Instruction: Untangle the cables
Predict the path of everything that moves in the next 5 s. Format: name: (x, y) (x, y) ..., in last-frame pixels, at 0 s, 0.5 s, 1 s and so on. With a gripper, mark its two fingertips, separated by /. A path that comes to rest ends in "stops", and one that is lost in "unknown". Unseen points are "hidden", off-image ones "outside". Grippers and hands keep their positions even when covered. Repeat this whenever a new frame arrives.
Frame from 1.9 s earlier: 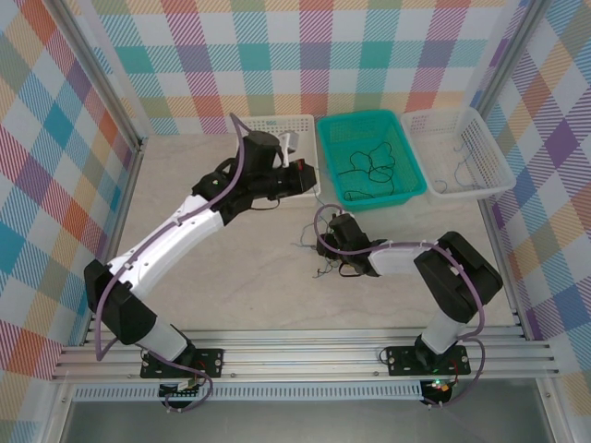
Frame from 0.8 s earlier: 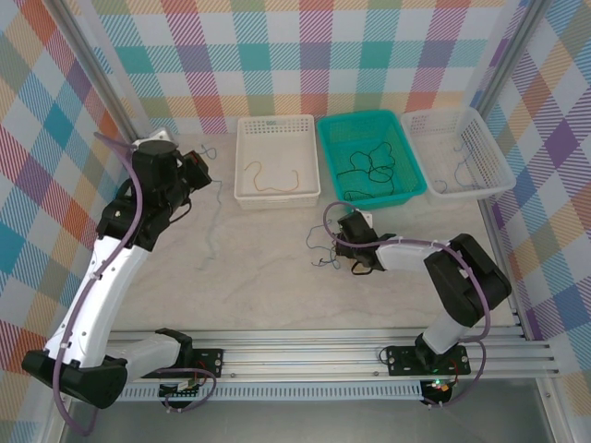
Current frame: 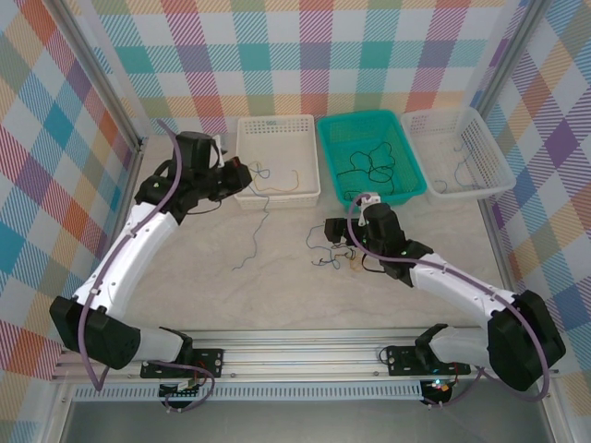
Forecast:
long blue cable: (258, 210) (294, 197) (302, 202) (310, 207) (322, 210) (347, 212) (381, 192) (416, 172) (450, 152) (456, 160) (457, 168)
robot's left gripper: (250, 176)/(250, 176) (283, 178)/(284, 178) (302, 180)/(302, 180) (305, 178)/(305, 178) (289, 175)/(289, 175) (296, 201)/(304, 198) (271, 204)/(299, 192) (259, 205)/(288, 193) (257, 208)/(287, 196) (258, 212)/(288, 200) (259, 212)/(289, 200)
robot's right gripper: (330, 221)/(360, 220) (320, 224)/(346, 214) (308, 231)/(328, 210) (309, 215)/(325, 204) (327, 206)/(327, 206) (354, 200)/(355, 200) (394, 186)/(394, 186) (435, 158)/(436, 158) (466, 140)/(466, 141) (477, 133)/(485, 141) (468, 135)/(490, 157)

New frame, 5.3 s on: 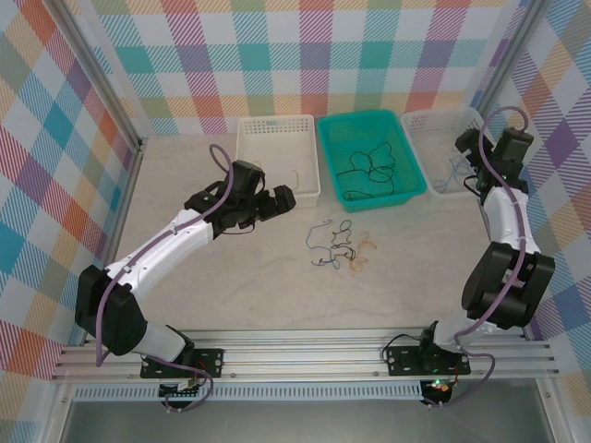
robot's left gripper: (259, 213)/(289, 202) (262, 215)/(292, 203) (280, 230)/(310, 221) (288, 238)/(319, 232) (298, 238)/(323, 237) (304, 234)/(318, 236) (306, 231)/(314, 233) (310, 232)/(312, 232) (310, 230)/(311, 230) (310, 209)/(310, 209) (314, 207)/(315, 207)
robot's right gripper: (467, 138)/(489, 163) (445, 156)/(464, 180) (383, 195)/(403, 213) (360, 219)/(380, 238) (353, 225)/(374, 244) (356, 226)/(377, 245) (356, 226)/(378, 245) (358, 226)/(380, 245) (356, 224)/(378, 241) (352, 217)/(374, 229) (344, 223)/(362, 230)

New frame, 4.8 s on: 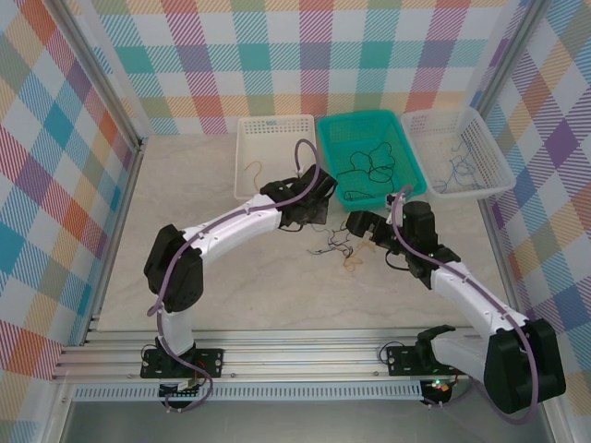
short blue cable: (323, 237) (325, 235) (325, 234) (323, 234) (320, 233) (317, 231) (305, 230) (279, 227) (253, 224) (290, 219) (308, 211)
robot's left gripper: (313, 210)/(314, 210) (315, 204)/(316, 204) (315, 204)/(316, 204) (314, 204)/(315, 204) (305, 199)/(305, 199) (306, 200)/(306, 200) (304, 200)/(304, 200) (255, 202)/(256, 202) (223, 204)/(223, 203) (275, 203)/(276, 203) (296, 199)/(296, 199)
robot's right gripper: (347, 218)/(367, 226) (343, 228)/(363, 237) (353, 238)/(369, 247) (357, 236)/(366, 240) (362, 236)/(373, 238) (333, 241)/(344, 237) (337, 244)/(340, 243) (345, 242)/(346, 242) (342, 238)/(349, 238) (331, 226)/(348, 225) (315, 224)/(334, 221)

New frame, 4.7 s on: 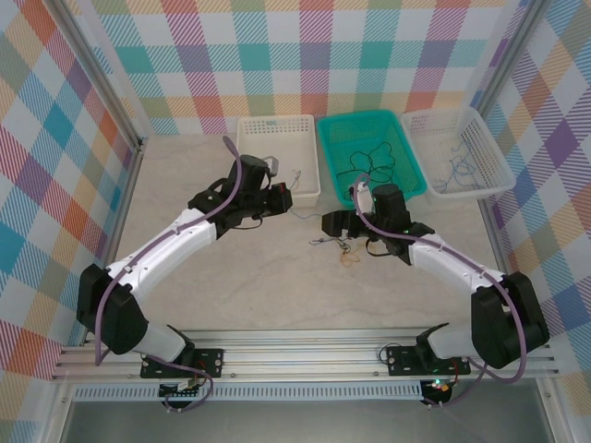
short blue cable: (307, 211) (310, 211) (313, 211) (349, 205) (424, 179) (451, 166) (445, 165) (440, 169) stops
orange cable: (356, 251) (356, 251) (356, 251) (356, 251) (356, 251) (356, 251) (356, 251) (356, 251) (356, 250) (357, 236) (358, 226)
robot's left gripper: (290, 199)/(290, 199) (298, 199)/(299, 198) (300, 198)/(301, 198) (300, 197)/(307, 196) (286, 205)/(314, 201) (295, 217)/(325, 218) (338, 233)/(358, 241) (357, 238)/(365, 242) (364, 237)/(365, 238) (372, 210)/(372, 210) (364, 206)/(364, 207)
robot's right gripper: (321, 221)/(340, 219) (314, 224)/(332, 221) (316, 230)/(327, 228) (330, 212)/(331, 211) (433, 170)/(434, 170) (448, 149)/(469, 162) (431, 171)/(457, 190) (422, 189)/(448, 208) (420, 189)/(445, 206) (408, 181)/(430, 194) (387, 191)/(406, 198)

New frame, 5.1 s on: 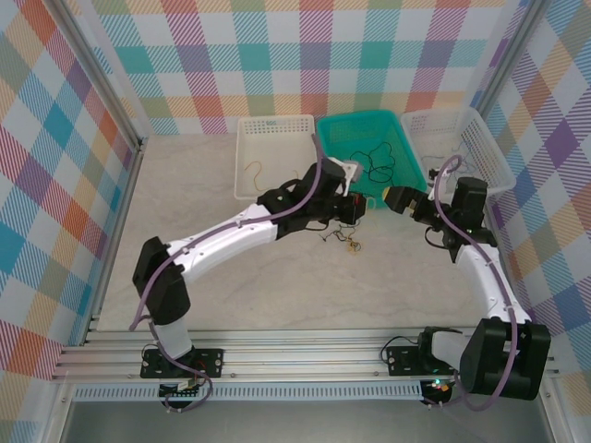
black cable: (344, 234) (344, 234) (344, 235) (344, 235) (346, 234) (346, 238) (348, 242) (357, 246) stops
orange cable: (358, 224) (356, 209) (356, 208) (338, 202) (295, 189) (221, 191) (165, 194) (185, 198) (213, 186) (230, 162) (244, 152)
robot's left gripper: (363, 204)/(364, 204) (354, 182)/(355, 182) (355, 181)/(356, 181) (347, 180)/(348, 181) (267, 152)/(268, 152) (182, 162)/(183, 162) (144, 178)/(145, 178) (154, 177)/(155, 177) (204, 161)/(205, 160) (204, 128)/(205, 128) (222, 71)/(223, 71)
robot's right gripper: (385, 192)/(404, 199) (370, 202)/(384, 221) (342, 217)/(352, 238) (336, 236)/(340, 242) (338, 248)/(341, 254) (337, 244)/(342, 253) (336, 236)/(346, 251) (342, 226)/(360, 249) (350, 218)/(368, 240) (354, 212)/(375, 229) (354, 212)/(376, 229)

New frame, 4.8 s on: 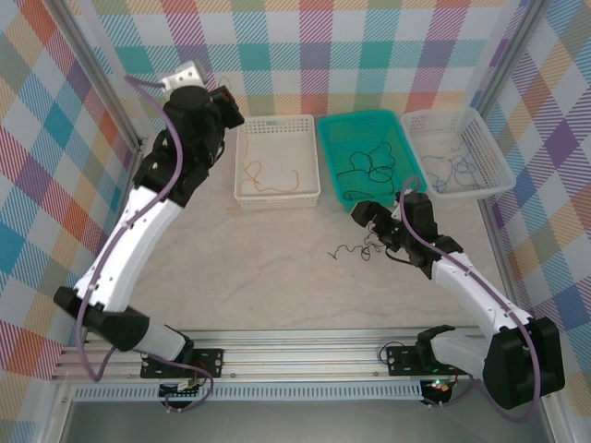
black cable: (362, 246) (362, 246) (362, 246) (362, 246) (362, 246) (362, 246) (362, 246) (362, 245) (357, 243) (357, 235) (353, 224)
orange cable: (240, 148) (250, 159) (261, 171) (267, 178) stops
robot's left gripper: (220, 90)/(221, 90) (228, 56)/(228, 56) (238, 101)/(261, 94) (247, 121)/(279, 112) (252, 143)/(282, 134) (260, 189)/(290, 184) (284, 212)/(313, 214) (304, 226)/(332, 232) (307, 225)/(334, 235) (318, 222)/(341, 239) (333, 226)/(350, 247)
robot's right gripper: (355, 212)/(376, 229) (354, 213)/(376, 230) (358, 218)/(382, 234) (367, 222)/(393, 237) (373, 227)/(398, 241) (370, 238)/(394, 251) (370, 238)/(391, 251) (371, 238)/(386, 247) (369, 235)/(370, 236) (365, 220)/(365, 220) (361, 213)/(361, 213)

